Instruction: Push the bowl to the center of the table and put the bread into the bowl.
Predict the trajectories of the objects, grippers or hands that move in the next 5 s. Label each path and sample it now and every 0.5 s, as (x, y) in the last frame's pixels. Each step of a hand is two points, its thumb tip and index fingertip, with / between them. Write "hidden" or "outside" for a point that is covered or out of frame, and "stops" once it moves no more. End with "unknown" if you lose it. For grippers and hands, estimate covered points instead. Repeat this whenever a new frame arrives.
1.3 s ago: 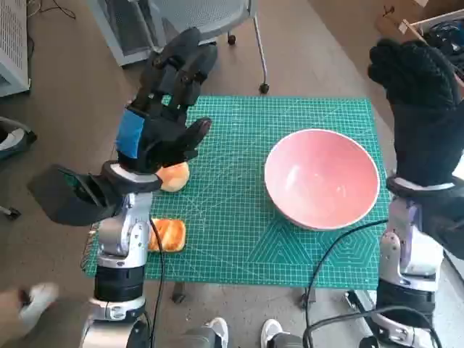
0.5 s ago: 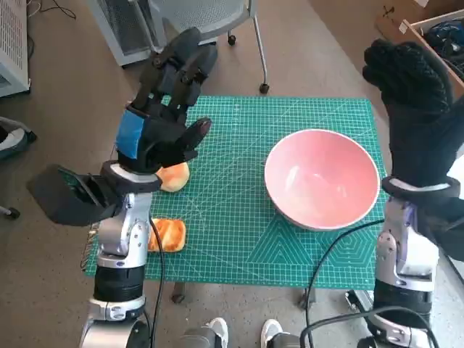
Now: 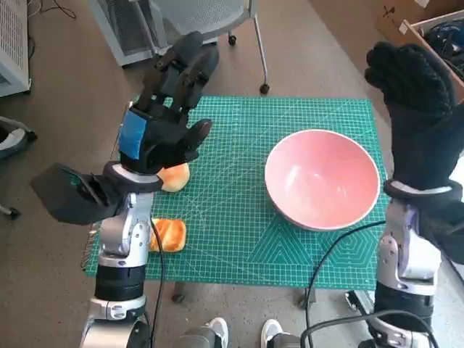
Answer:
pink bowl: (322, 179) (322, 179) (322, 179) (322, 179) (302, 174) (279, 177) (270, 178) (266, 178) (261, 179) stops
hand on the left: (209, 123)/(215, 49) (208, 122)/(214, 49) (207, 121)/(213, 49) (207, 120)/(212, 49) (198, 119)/(204, 50) (190, 119)/(196, 50) (188, 120)/(193, 51) (188, 121)/(192, 52) (188, 122)/(191, 53) (184, 138)/(183, 64) (172, 180)/(181, 111)
hand on the right: (463, 98)/(413, 49) (463, 110)/(417, 70) (463, 123)/(421, 90) (463, 135)/(425, 111) (414, 132)/(379, 119) (376, 122)/(342, 114) (391, 109)/(352, 96) (419, 97)/(374, 76) (448, 85)/(395, 56) (462, 94)/(403, 55) (455, 96)/(397, 57)

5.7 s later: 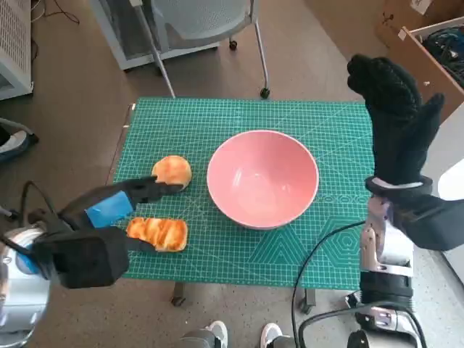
long striped bread: (154, 236) (154, 236) (155, 227) (157, 218) (159, 209) (173, 178) (224, 164) (262, 172) (258, 186) (263, 196) (276, 191)
hand on the left: (153, 248)/(181, 188) (155, 245)/(181, 194) (156, 238)/(182, 193) (156, 231)/(183, 192) (157, 223)/(183, 191) (171, 196)/(197, 161) (217, 181)/(249, 146) (249, 179)/(288, 139) (245, 182)/(288, 127) (233, 173)/(273, 108) (191, 148)/(217, 73)
hand on the right: (439, 96)/(384, 61) (440, 94)/(384, 58) (444, 94)/(387, 57) (447, 94)/(389, 57) (451, 94)/(392, 56) (451, 96)/(392, 59) (452, 100)/(391, 61) (458, 102)/(397, 64) (463, 103)/(401, 64) (459, 104)/(399, 65) (459, 104)/(398, 65)

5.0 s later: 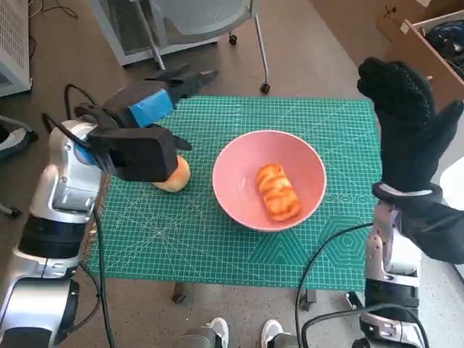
round bread bun: (170, 173) (170, 173) (170, 173) (170, 173) (167, 173) (174, 151) (181, 128) (204, 126) (239, 139) (251, 148) (248, 171)
hand on the left: (191, 148)/(217, 73) (170, 152)/(188, 88) (175, 172)/(190, 117) (175, 185)/(191, 145) (171, 192)/(181, 158) (175, 169)/(190, 137) (178, 146)/(199, 115) (201, 146)/(225, 114) (237, 163)/(264, 125) (246, 171)/(278, 126) (247, 176)/(280, 111)

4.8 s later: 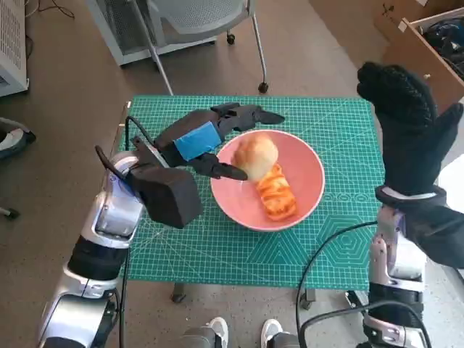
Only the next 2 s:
round bread bun: (255, 156) (238, 193) stops
hand on the left: (246, 176)/(283, 120) (248, 175)/(277, 99) (234, 144)/(235, 46) (222, 126)/(218, 33) (215, 115)/(208, 25)
hand on the right: (458, 106)/(396, 68) (457, 107)/(396, 69) (463, 102)/(404, 59) (463, 98)/(405, 51) (463, 96)/(405, 46)

